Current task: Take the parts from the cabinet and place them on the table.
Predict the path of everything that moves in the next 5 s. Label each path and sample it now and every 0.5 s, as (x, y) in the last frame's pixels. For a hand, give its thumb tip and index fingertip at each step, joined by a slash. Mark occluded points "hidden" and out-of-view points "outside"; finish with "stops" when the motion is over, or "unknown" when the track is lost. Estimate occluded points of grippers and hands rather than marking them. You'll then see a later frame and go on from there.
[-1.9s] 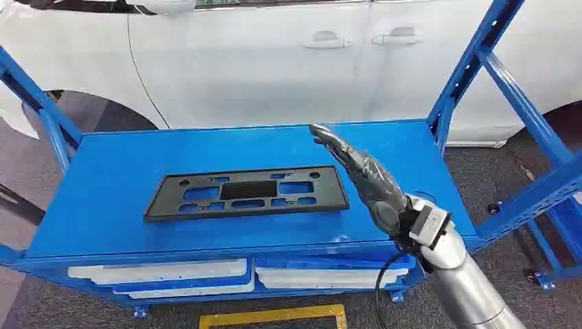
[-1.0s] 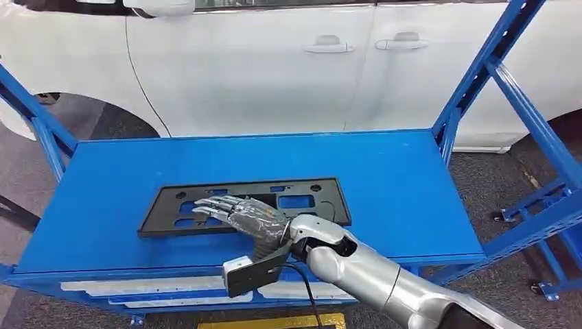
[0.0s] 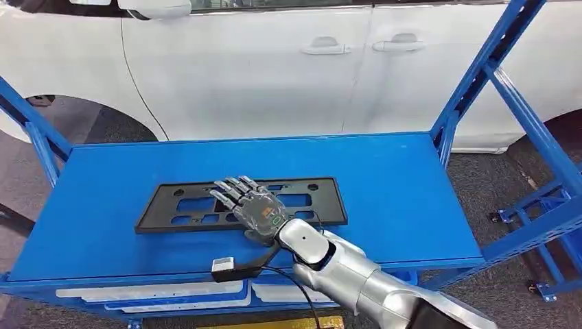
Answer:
black license plate holder: (243, 204) (238, 205) (228, 198) (216, 187) (204, 175) (238, 164) (284, 152) (290, 151) (287, 152) (280, 154) (270, 158)
right robot hand: (246, 234)/(210, 192) (254, 230)/(219, 192) (254, 224)/(225, 189) (248, 216)/(230, 184) (242, 207)/(234, 179) (267, 216)/(269, 184) (300, 230)/(312, 191) (308, 234)/(319, 191) (310, 235)/(317, 190) (306, 236)/(311, 190) (299, 239)/(302, 193)

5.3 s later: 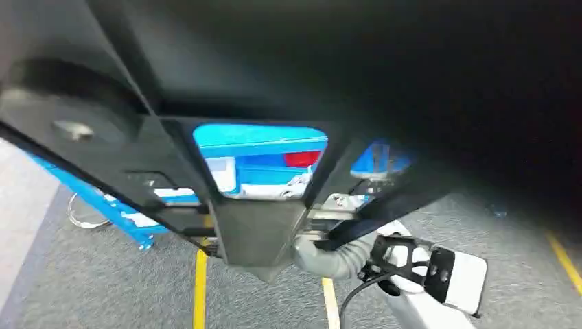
black license plate holder: (268, 162) (265, 163) (269, 160) (283, 150) (297, 141) (316, 125) (307, 199) (301, 200) (304, 199) (335, 126) (352, 77)
right robot hand: (300, 241)/(301, 195) (299, 243)/(300, 198) (302, 241)/(304, 196) (312, 231)/(314, 185) (322, 221)/(324, 175) (337, 207)/(343, 164) (338, 241)/(344, 196) (331, 272)/(331, 228) (328, 288)/(329, 246) (352, 212)/(364, 171) (368, 151)/(387, 113)

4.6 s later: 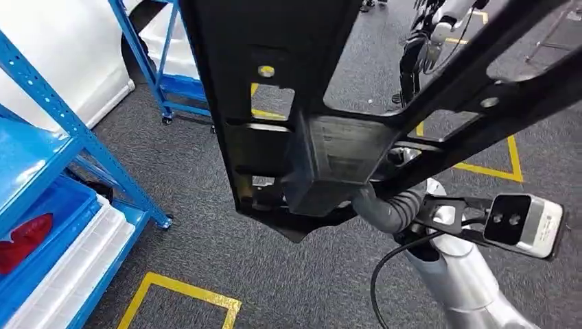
black license plate holder: (343, 107) (355, 69) (325, 78) (328, 95) (329, 123) (334, 108) (335, 104) (323, 131) (326, 109) (331, 110) (335, 111)
right robot hand: (358, 192)/(373, 151) (370, 141)/(390, 104) (347, 147)/(368, 112) (350, 170)/(367, 138) (346, 198)/(362, 164) (349, 184)/(366, 151) (349, 183)/(366, 149) (342, 217)/(355, 180) (340, 195)/(359, 163) (347, 194)/(365, 162) (353, 193)/(371, 161)

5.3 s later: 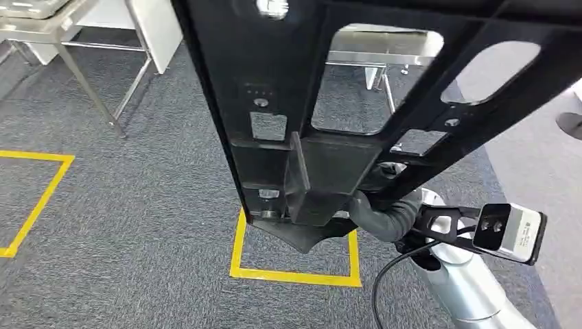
black license plate holder: (338, 111) (331, 105) (323, 96) (316, 95) (314, 95) (311, 97) (309, 99) (307, 100) (301, 103) (299, 102) (305, 102)
right robot hand: (357, 196)/(376, 164) (354, 190)/(373, 157) (348, 180)/(366, 145) (343, 176)/(361, 142) (341, 178)/(359, 143) (340, 180)/(358, 146) (338, 183)/(356, 148) (337, 185)/(353, 150) (332, 188)/(348, 153) stops

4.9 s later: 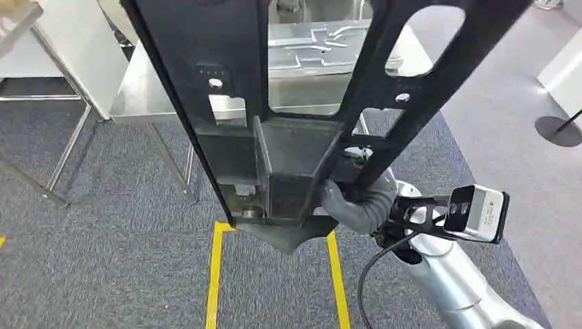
black license plate holder: (298, 103) (333, 98) (346, 95) (356, 94) (359, 94) (336, 99) (298, 106) (292, 111) (307, 115) (321, 119) (337, 122)
right robot hand: (327, 185)/(345, 151) (350, 186)/(370, 152) (357, 185)/(380, 151) (363, 188)/(386, 152) (366, 190)/(388, 153) (351, 191)/(370, 156) (326, 192)/(340, 160) (320, 195)/(334, 164) (327, 200)/(344, 169) (334, 204)/(354, 173) (346, 211)/(368, 178)

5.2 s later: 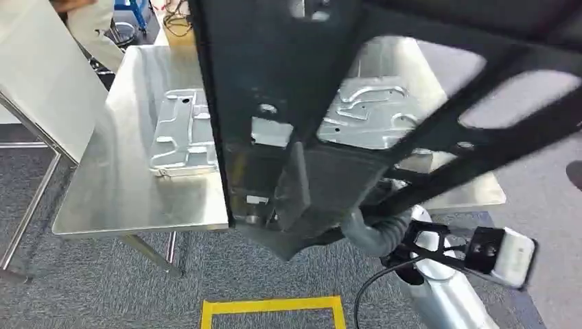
black license plate holder: (344, 123) (376, 130) (382, 135) (380, 145) (372, 129) (357, 64) (286, 120) (279, 163) (293, 163) (300, 163) (306, 163)
right robot hand: (351, 214)/(374, 180) (368, 227)/(394, 192) (372, 235)/(398, 198) (373, 242)/(398, 206) (374, 215)/(394, 178) (374, 97)/(377, 59) (301, 133)/(295, 111) (284, 174)/(272, 156) (323, 168)/(315, 142) (392, 153)/(392, 104) (462, 138)/(470, 66)

